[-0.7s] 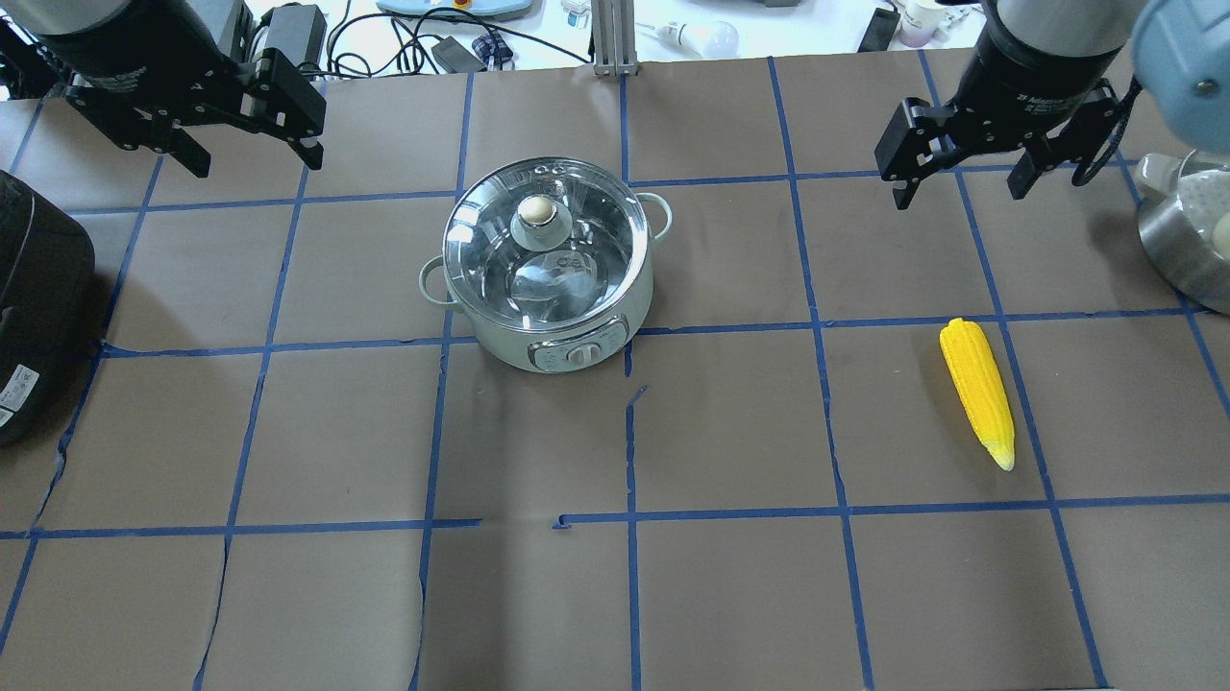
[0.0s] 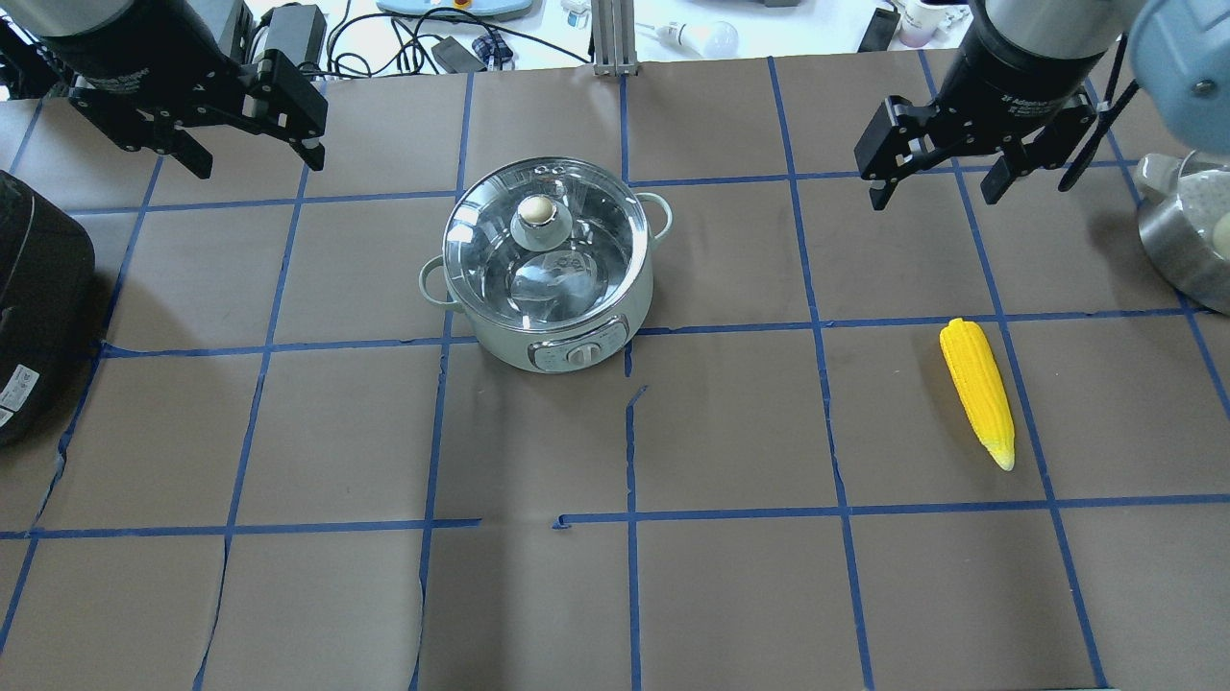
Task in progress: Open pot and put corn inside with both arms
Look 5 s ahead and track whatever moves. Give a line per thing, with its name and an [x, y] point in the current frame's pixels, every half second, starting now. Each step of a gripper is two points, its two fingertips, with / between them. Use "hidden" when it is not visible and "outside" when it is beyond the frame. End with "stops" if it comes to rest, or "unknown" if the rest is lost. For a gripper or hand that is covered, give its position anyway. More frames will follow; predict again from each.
robot's left gripper: [214, 169]/[317, 162] [214, 170]/[318, 163] [222, 176]/[325, 168] [233, 177]/[334, 167] [231, 173]/[332, 159] [237, 172]/[339, 158] [280, 155]/[377, 141] [417, 148]/[500, 141] [475, 172]/[553, 168] [491, 194]/[565, 189] [504, 214]/[572, 211]
robot's right gripper: [879, 199]/[983, 195] [886, 196]/[991, 190] [887, 192]/[992, 187] [887, 197]/[992, 192] [889, 201]/[993, 195] [894, 206]/[999, 199] [892, 216]/[996, 210] [915, 220]/[1015, 218] [956, 268]/[1036, 259] [957, 348]/[1029, 338] [948, 372]/[1014, 360]

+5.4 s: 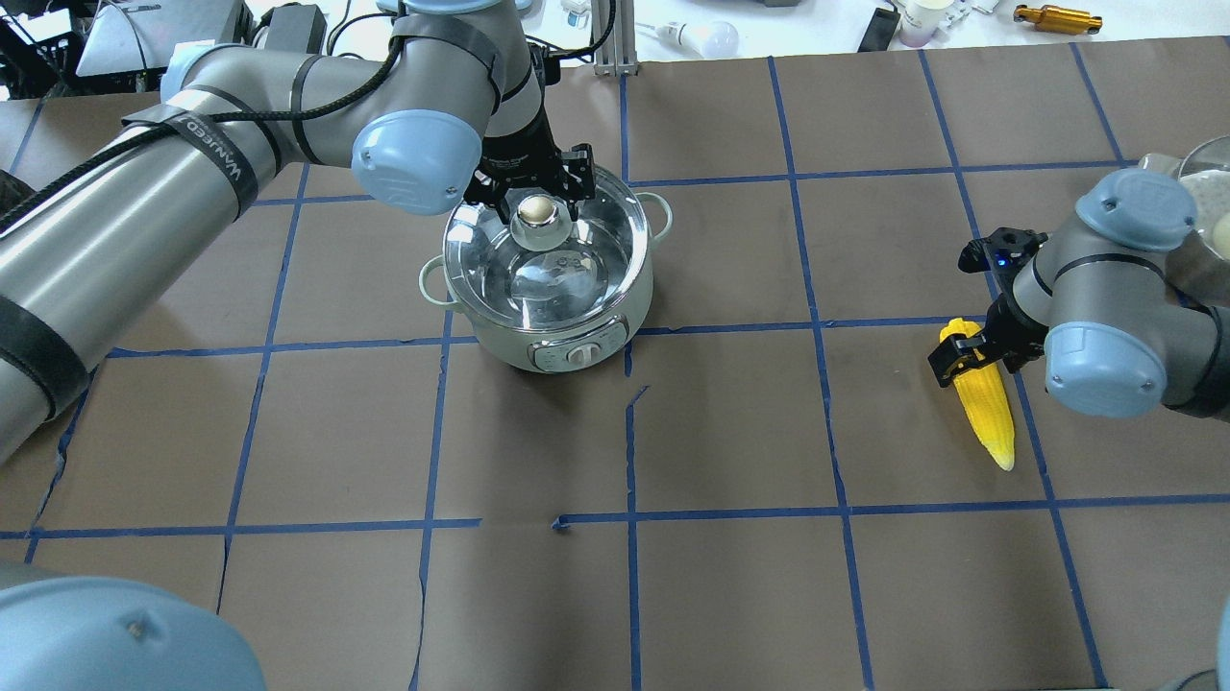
glass pot lid: [546, 244] [544, 233] [438, 233] [321, 234] [256, 248] [263, 281] [269, 313] [262, 320] [264, 326] stops
yellow corn cob: [978, 392] [983, 376] [867, 311] [738, 240] [644, 211] [600, 238] [556, 265] stops
robot's left gripper: [518, 219]/[563, 217] [518, 206]/[558, 203] [411, 157]/[453, 152] [253, 175]/[293, 169] [219, 236]/[255, 232] [233, 281]/[268, 277] [240, 293]/[273, 289] [234, 299]/[267, 295] [234, 307]/[270, 302] [193, 283]/[261, 277] [252, 178]/[335, 181]
robot's right gripper: [945, 374]/[1005, 363] [962, 358]/[995, 352] [904, 275]/[939, 271] [740, 183]/[769, 182] [592, 181]/[620, 183] [546, 214]/[572, 215] [546, 237]/[582, 237] [531, 210]/[604, 210] [654, 153]/[738, 150] [832, 176]/[927, 172] [890, 199]/[995, 195]

